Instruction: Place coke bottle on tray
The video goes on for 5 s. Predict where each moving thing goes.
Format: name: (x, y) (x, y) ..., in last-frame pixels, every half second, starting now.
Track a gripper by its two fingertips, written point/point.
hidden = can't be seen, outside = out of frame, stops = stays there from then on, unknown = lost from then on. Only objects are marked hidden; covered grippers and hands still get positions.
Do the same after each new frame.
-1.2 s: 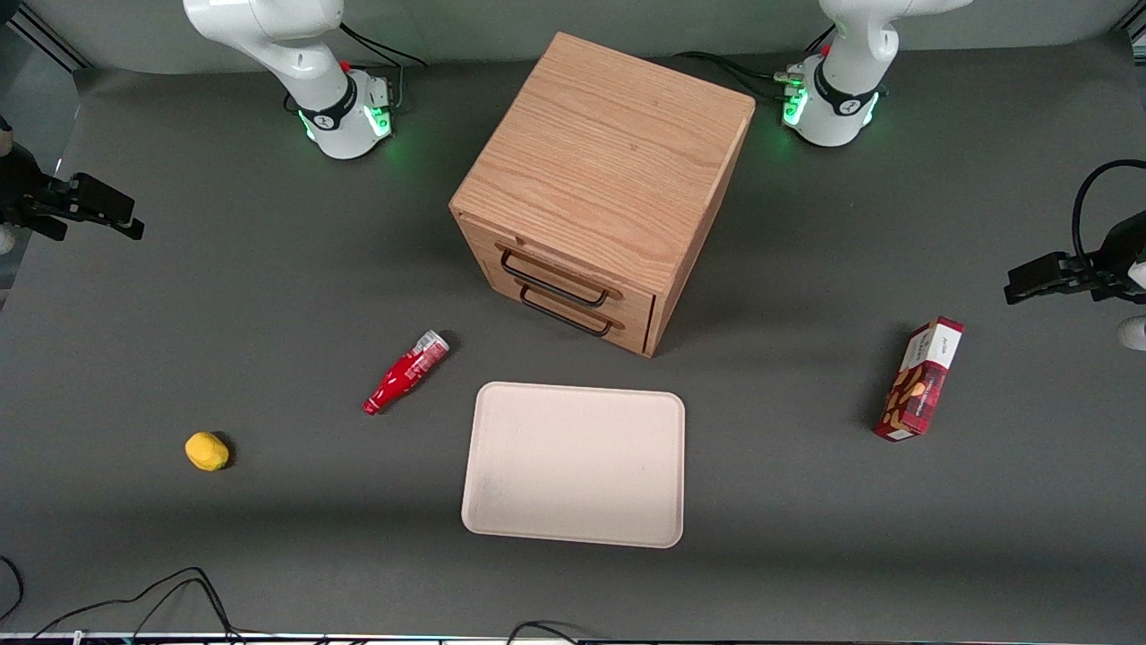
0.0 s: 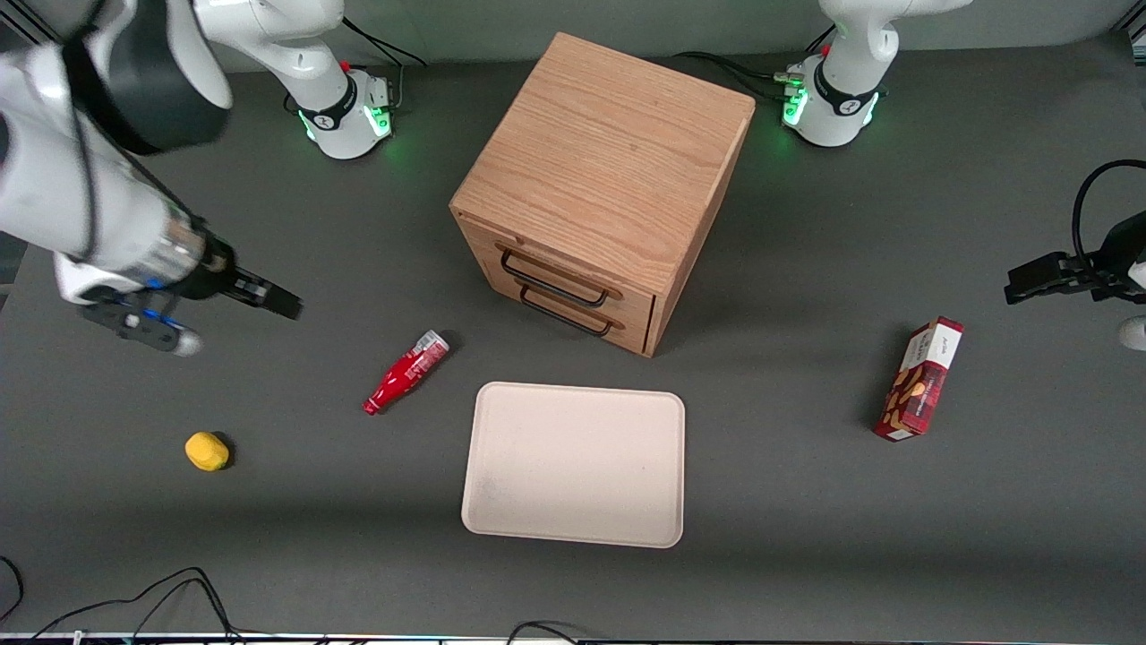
red coke bottle: (408, 371) (408, 371) (408, 371) (409, 373) (410, 375) (409, 383) (440, 408) (472, 434) (487, 445) (493, 450) (498, 453)
gripper: (245, 291)/(299, 313) (347, 325)/(387, 355) (384, 351)/(415, 382) (397, 359)/(425, 388) (404, 367)/(421, 385) (395, 376)/(414, 394) (362, 403)/(389, 418) (453, 434)/(483, 440) (475, 444)/(502, 448) (481, 452)/(510, 456) (468, 458)/(515, 464)

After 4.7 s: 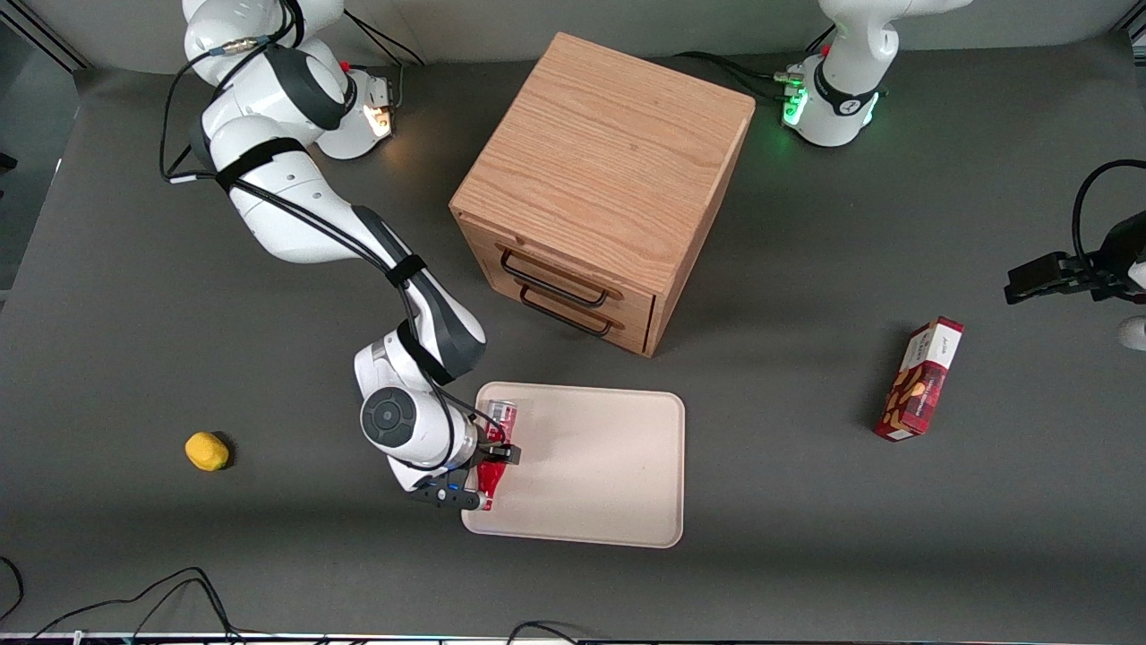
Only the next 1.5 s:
gripper: (477, 454)/(512, 459) (455, 462)/(503, 470) (316, 451)/(372, 457) (172, 363)/(233, 371)

